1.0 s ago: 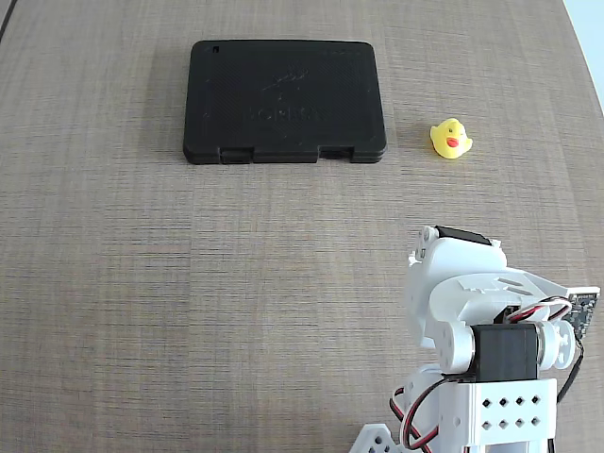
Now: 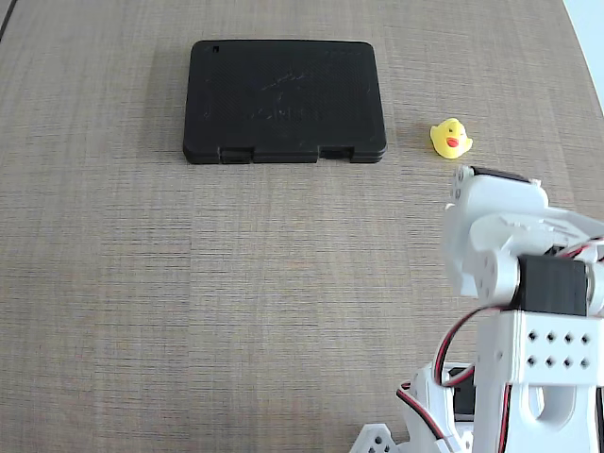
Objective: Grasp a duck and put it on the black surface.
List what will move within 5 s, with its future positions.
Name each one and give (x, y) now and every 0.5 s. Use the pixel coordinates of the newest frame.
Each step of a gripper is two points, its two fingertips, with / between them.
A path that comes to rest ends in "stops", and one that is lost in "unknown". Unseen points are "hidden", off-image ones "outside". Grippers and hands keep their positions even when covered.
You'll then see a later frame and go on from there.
yellow rubber duck: (451, 139) (451, 139) (451, 139) (451, 139) (450, 151) (451, 160) (402, 132) (353, 104) (314, 82) (313, 85) (311, 87)
gripper: (451, 211)/(451, 209) (443, 172)/(450, 114) (466, 168)/(475, 116) (451, 174)/(457, 122) (442, 173)/(445, 141) (443, 167)/(444, 160) (420, 96)/(420, 88) (321, 100)/(320, 93) (314, 94)/(312, 68) (368, 61)/(371, 16) (467, 154)/(482, 104)

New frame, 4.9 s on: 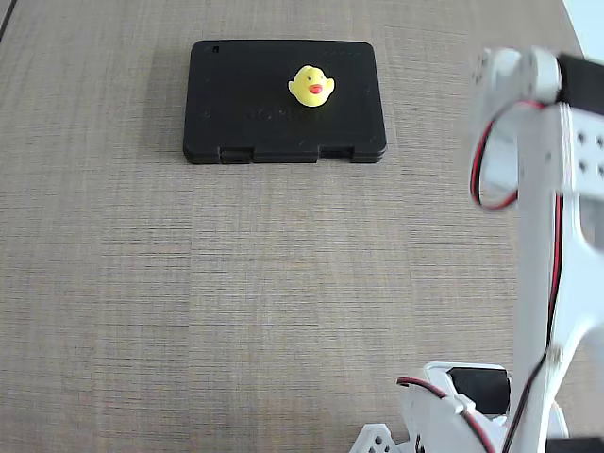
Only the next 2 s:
gripper: (459, 128)/(472, 74) (455, 209)/(456, 206) (443, 233)/(443, 233) (438, 245)/(438, 245) (438, 243)/(438, 243)

